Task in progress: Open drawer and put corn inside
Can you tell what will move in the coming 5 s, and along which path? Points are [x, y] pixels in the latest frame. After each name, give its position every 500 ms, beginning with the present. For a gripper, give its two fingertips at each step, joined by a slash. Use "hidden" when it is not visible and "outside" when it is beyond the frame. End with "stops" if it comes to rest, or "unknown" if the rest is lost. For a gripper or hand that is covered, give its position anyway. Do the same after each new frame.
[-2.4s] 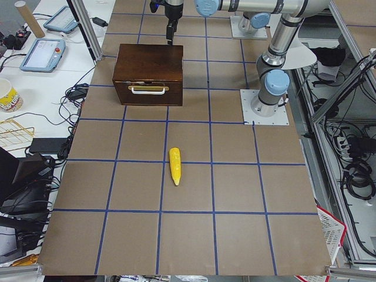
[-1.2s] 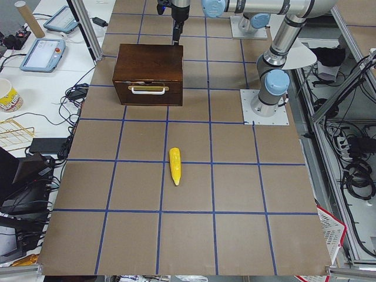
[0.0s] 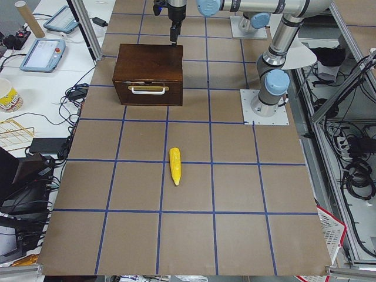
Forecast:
robot's left gripper: [174, 47]/[178, 36] [169, 54]/[172, 42] [161, 75]/[164, 60] [156, 97]/[159, 80] [153, 105]/[154, 88] [153, 107]/[154, 90] [153, 107]/[154, 91] [153, 108]/[153, 92] [152, 109]/[152, 93] stops

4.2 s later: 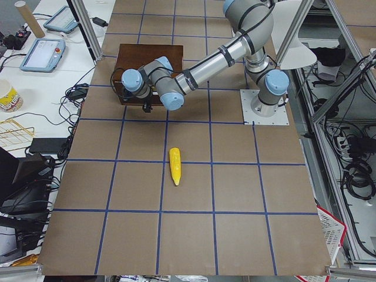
wooden drawer with white handle: [148, 82] [148, 82] [148, 83] [148, 83] [148, 85] [148, 87] [147, 91] [147, 95] [146, 98] stops
robot's left gripper: [151, 108]/[152, 92] [150, 108]/[151, 92] [148, 109]/[150, 93] [148, 112]/[150, 96] [147, 113]/[149, 97] [147, 117]/[148, 101] [146, 121]/[147, 105] [145, 126]/[146, 110] [145, 130]/[146, 113] stops

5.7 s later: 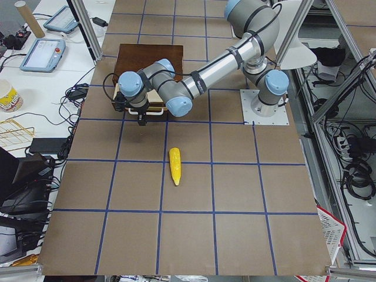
robot's left gripper: [145, 121]/[146, 104] [153, 117]/[156, 100] [162, 126]/[168, 110] [167, 139]/[175, 123] [166, 151]/[178, 138] [164, 157]/[180, 148] [168, 162]/[185, 158] [170, 164]/[187, 163] [167, 162]/[184, 162] [165, 163]/[181, 163] [169, 164]/[176, 164]

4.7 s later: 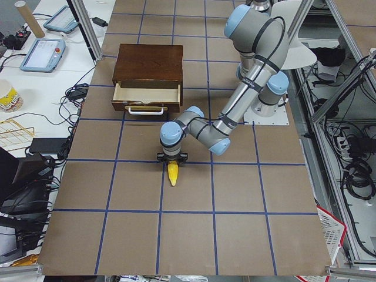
yellow corn cob: [173, 166] [171, 160] [169, 154] [167, 148] [158, 121] [151, 102] [147, 88] [149, 89] [150, 92] [151, 98] [150, 98]
robot's left gripper: [167, 164]/[179, 164] [169, 164]/[176, 164] [169, 162]/[174, 161] [164, 149]/[168, 146] [155, 125]/[158, 121] [146, 96]/[147, 91] [145, 91]/[145, 87] [147, 91]/[147, 87] [148, 94]/[148, 90] [147, 97]/[149, 88] [147, 98]/[149, 85]

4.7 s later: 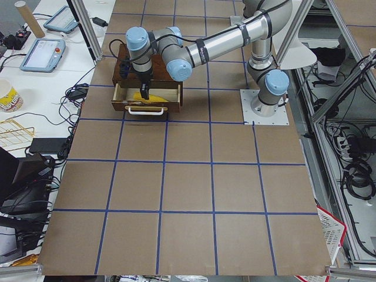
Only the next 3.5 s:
robot's left gripper: [147, 99]/[149, 86] [148, 94]/[150, 81] [153, 73]/[156, 60] [166, 48]/[169, 35] [172, 40]/[176, 27] stops

